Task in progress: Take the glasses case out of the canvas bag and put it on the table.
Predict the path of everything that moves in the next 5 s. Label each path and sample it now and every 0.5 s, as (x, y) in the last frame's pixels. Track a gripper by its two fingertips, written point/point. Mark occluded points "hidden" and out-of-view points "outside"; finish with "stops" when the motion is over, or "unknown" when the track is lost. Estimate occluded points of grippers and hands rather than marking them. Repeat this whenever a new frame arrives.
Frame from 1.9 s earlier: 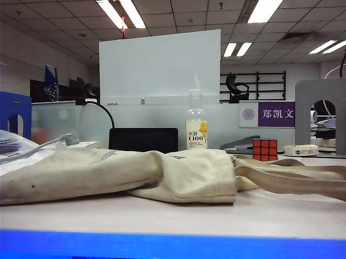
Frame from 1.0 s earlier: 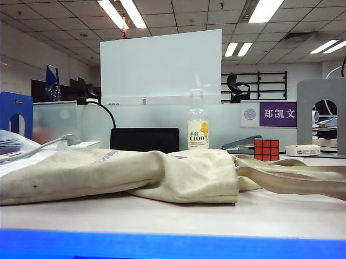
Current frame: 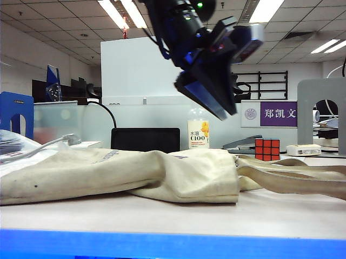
beige canvas bag: (145, 176) (145, 176) (145, 176) (145, 176) (145, 176) (145, 176) (145, 176) (145, 176) (148, 171) (153, 160) (157, 150)
robot's left gripper: (222, 119)/(232, 114) (271, 149)/(294, 143) (308, 60)/(345, 32) (304, 146)/outside (327, 159)/outside (336, 172)/outside (340, 196)/outside outside (344, 177)/outside (301, 42)/(304, 39) outside

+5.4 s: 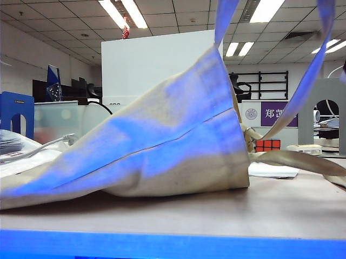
beige canvas bag: (159, 141) (159, 140) (159, 140) (159, 143) (158, 144) (158, 144) (158, 145) (153, 143) (144, 135) (146, 157) (146, 170)
robot's left gripper: outside outside outside outside outside outside outside outside outside outside (188, 7)/(190, 5)
robot's right gripper: outside (267, 76)/(267, 78) (268, 26)/(268, 28) (237, 71)/(238, 72) (260, 81)/(260, 82) (272, 117)/(272, 117) (277, 178)/(280, 169) (235, 157)/(237, 144) (210, 201)/(213, 181) (200, 220)/(202, 202) (254, 162)/(259, 149)

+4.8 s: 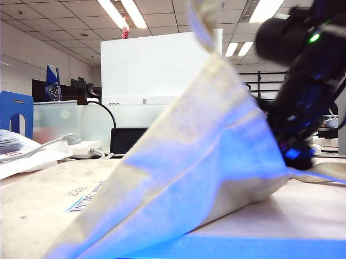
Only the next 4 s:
beige canvas bag: (149, 175) (130, 178) (114, 170) (100, 157) (100, 183) stops
blue cartoon glasses case: hidden (269, 138) (288, 152) (311, 169) (313, 175) stops
robot's left gripper: outside (148, 86)/(151, 86) (58, 72)/(60, 72) (81, 31)/(83, 30) (135, 3)/outside outside outside outside outside
robot's right gripper: (254, 199)/(255, 182) (286, 145)/(295, 132) (337, 147)/outside (342, 188)/outside (309, 116)/(344, 120) outside outside outside outside

